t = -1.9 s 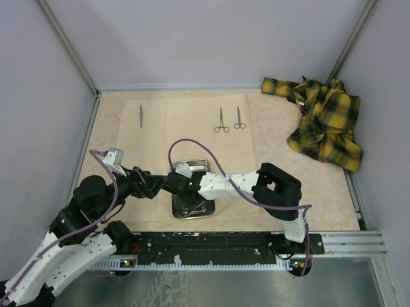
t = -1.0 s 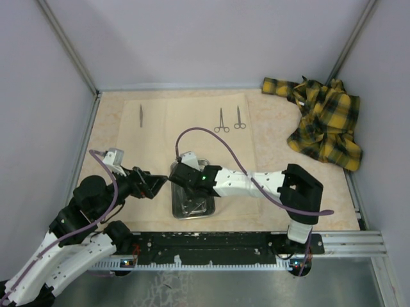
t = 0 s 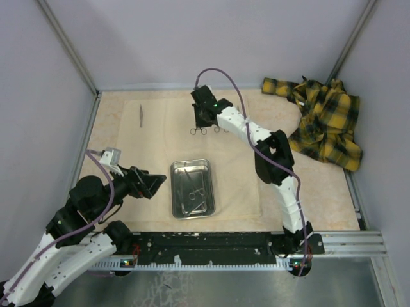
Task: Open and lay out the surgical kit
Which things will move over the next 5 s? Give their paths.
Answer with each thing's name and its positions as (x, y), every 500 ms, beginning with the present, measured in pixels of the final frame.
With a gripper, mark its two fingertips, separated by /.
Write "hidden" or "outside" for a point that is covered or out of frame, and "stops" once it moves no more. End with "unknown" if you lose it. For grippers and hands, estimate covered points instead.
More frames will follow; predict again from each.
robot's left gripper: (149, 171)/(165, 175) (150, 172)/(166, 175) (152, 171)/(169, 175) (153, 172)/(169, 175) (152, 172)/(169, 176) (148, 170)/(165, 174) (146, 170)/(163, 174) (144, 170)/(161, 174) (142, 171)/(159, 175) (141, 172)/(158, 176) (136, 173)/(151, 177)
robot's right gripper: (199, 126)/(200, 126) (199, 127)/(199, 127) (199, 128)/(199, 128) (198, 128)/(200, 128) (198, 123)/(201, 123) (200, 139)/(204, 138) (195, 195)/(199, 194) (184, 207)/(190, 205) stops

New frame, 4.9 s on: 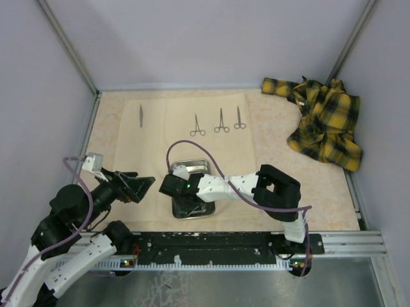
small steel tweezers: (197, 208) (197, 208) (197, 208) (197, 208) (197, 208) hidden hidden hidden hidden (204, 202) (204, 202)
robot's right gripper: (183, 208)/(190, 205) (181, 208)/(189, 205) (180, 208)/(187, 205) (184, 206)/(185, 206) (189, 204)/(190, 204) (188, 207)/(193, 204) (184, 214)/(193, 209) (187, 212)/(188, 212) (189, 206)/(189, 205) (196, 197)/(196, 197) (205, 187)/(205, 187)

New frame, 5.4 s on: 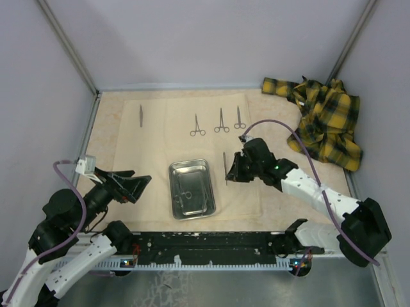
robot's left gripper: (135, 171)/(150, 175) (137, 170)/(153, 174) (138, 170)/(153, 174) (138, 170)/(154, 174) (138, 170)/(154, 174) (139, 170)/(154, 174) (139, 170)/(154, 174) (138, 170)/(153, 174) (162, 182)/(176, 182) (160, 186)/(171, 184) (159, 185)/(168, 187)
robot's right gripper: (226, 177)/(227, 177) (229, 177)/(229, 177) (226, 178)/(226, 178) (226, 182)/(226, 182) (226, 182)/(228, 182) (231, 177)/(235, 178) (209, 189)/(213, 189) (201, 198)/(205, 197) (183, 188)/(187, 187) (173, 182)/(177, 180) (179, 186)/(184, 185)

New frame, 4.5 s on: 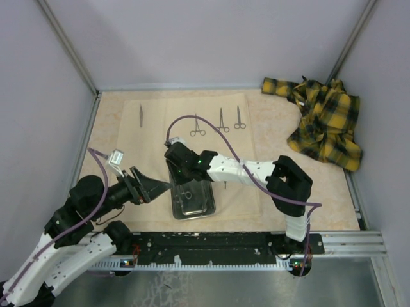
small steel tweezers: (204, 202) (204, 202) (204, 202) (204, 202) (204, 202) hidden hidden hidden hidden hidden (183, 150)
robot's left gripper: (160, 186)/(171, 184) (159, 186)/(168, 187) (158, 176)/(167, 180) (152, 170)/(161, 176) (152, 169)/(161, 176) (149, 168)/(159, 177) (149, 169)/(159, 177) (148, 169)/(158, 177) (151, 172)/(164, 178) (168, 178)/(182, 181) (164, 179)/(178, 181)
robot's right gripper: (173, 182)/(177, 180) (179, 186)/(183, 184) (187, 192)/(192, 191) (199, 201)/(208, 199) (197, 202)/(208, 201) (201, 208)/(210, 207) (204, 207)/(204, 207) (202, 199)/(202, 199) (203, 187)/(203, 187) (201, 167)/(201, 167) (191, 158)/(191, 158)

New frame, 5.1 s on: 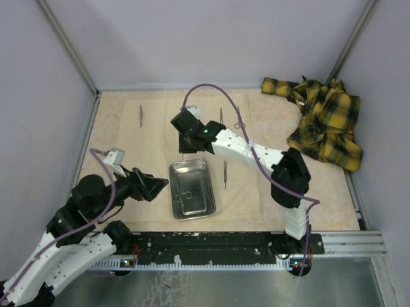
small steel tweezers: (183, 150) (162, 129) (160, 122) (154, 124) stops
robot's left gripper: (153, 176)/(168, 179) (142, 176)/(156, 180) (140, 176)/(154, 180) (141, 176)/(155, 179) (141, 175)/(155, 178) (141, 174)/(155, 178) (139, 168)/(155, 171) (151, 160)/(171, 160) (159, 163)/(180, 163) (159, 167)/(180, 167) (159, 169)/(179, 169)
robot's right gripper: (183, 150)/(183, 149) (162, 130)/(163, 130) (161, 127)/(161, 127) (153, 131)/(153, 131) (157, 127)/(157, 127) (155, 127)/(158, 128) (156, 118)/(159, 119) (196, 147)/(201, 147) (214, 188)/(219, 187) (213, 200)/(218, 198) (214, 206)/(218, 205)

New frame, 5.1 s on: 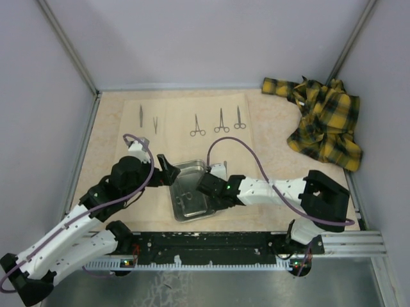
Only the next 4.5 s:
stainless steel tray: (192, 191) (193, 185) (194, 181) (196, 184) (198, 189) stops
ring-handled steel forceps: (181, 190) (184, 183) (187, 177) (190, 180) (192, 185) stops
robot's right gripper: (215, 206)/(215, 206) (212, 207)/(213, 207) (215, 197)/(215, 197) (220, 203)/(221, 203) (216, 206)/(221, 206) (208, 185)/(213, 184) (211, 181)/(214, 180) (210, 184)/(214, 182) (207, 182)/(211, 180) (205, 176)/(205, 176)

